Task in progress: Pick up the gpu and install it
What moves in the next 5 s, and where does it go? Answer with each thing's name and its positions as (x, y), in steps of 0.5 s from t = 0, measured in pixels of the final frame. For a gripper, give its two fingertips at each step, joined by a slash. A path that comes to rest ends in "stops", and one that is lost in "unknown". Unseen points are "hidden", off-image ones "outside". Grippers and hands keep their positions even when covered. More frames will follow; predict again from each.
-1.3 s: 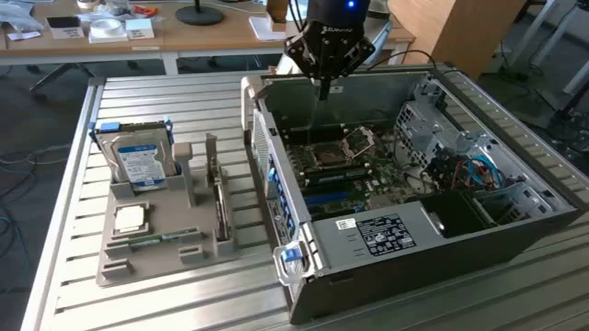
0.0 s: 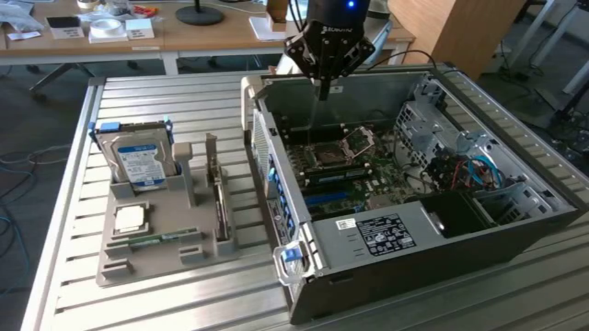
gripper: (321, 97)/(320, 97) (319, 98)/(319, 98) (316, 98)/(315, 98) (311, 98)/(311, 98) (308, 99)/(308, 99) (305, 99)/(305, 99) (303, 99)/(303, 99) (301, 99)/(300, 99) (298, 99)/(298, 99) (295, 100)/(294, 100) (292, 100)/(291, 100)

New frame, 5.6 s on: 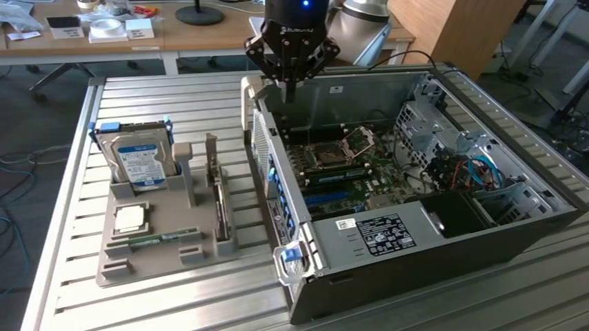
gripper: (288, 100)/(288, 100) (285, 100)/(285, 101) (282, 101)/(281, 101) (278, 101)/(278, 101) (274, 102)/(273, 102) (272, 102)/(272, 102) (271, 102)/(270, 102) (269, 102)/(269, 102) (267, 102)/(267, 102) stops

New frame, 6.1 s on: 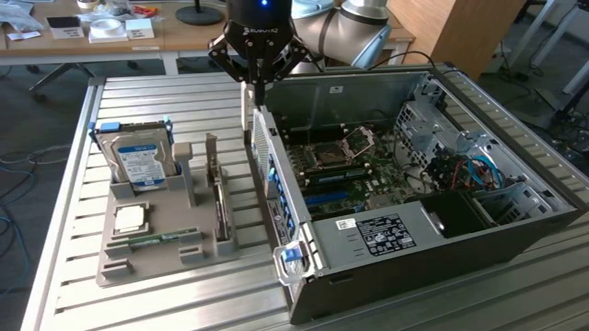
gripper: (259, 103)/(259, 103) (257, 103)/(257, 103) (256, 103)/(256, 103) (255, 103)/(255, 103) (254, 103)/(254, 103) (253, 103)/(253, 103) (252, 103)/(252, 104) (252, 104)/(251, 104) (250, 104)/(250, 104) (246, 104)/(246, 104) (242, 104)/(241, 104)

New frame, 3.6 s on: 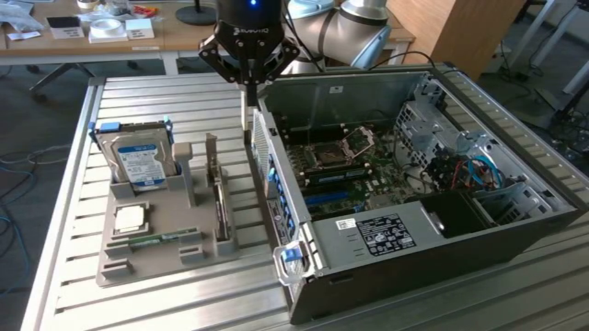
gripper: (251, 104)/(251, 104) (250, 104)/(249, 104) (245, 104)/(245, 104) (241, 104)/(241, 104) (237, 105)/(237, 105) (235, 105)/(234, 105) (233, 105)/(232, 105) (230, 105)/(230, 106) (230, 106)/(230, 106) (227, 106)/(227, 106) (220, 107)/(220, 107)

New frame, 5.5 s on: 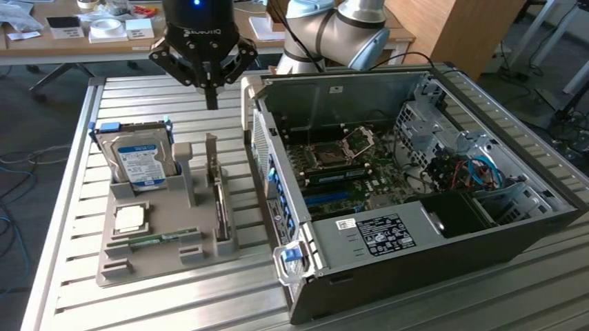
gripper: (214, 107)/(214, 107) (209, 108)/(208, 108) (204, 108)/(204, 108) (204, 111)/(204, 111) (204, 116)/(204, 116) (204, 120)/(204, 120) (204, 123)/(204, 123) (204, 123)/(204, 123) (205, 125)/(204, 125) (205, 128)/(205, 128) (205, 131)/(205, 131)

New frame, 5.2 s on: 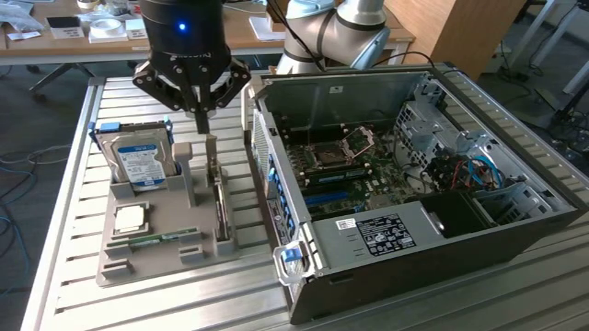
gripper: (205, 131)/(204, 131) (204, 132)/(203, 132) (204, 135)/(204, 135) (204, 136)/(204, 136) (204, 137)/(204, 137) (204, 137)/(204, 137) (205, 137)/(204, 137) (211, 136)/(197, 137) (216, 135)/(192, 137) stops

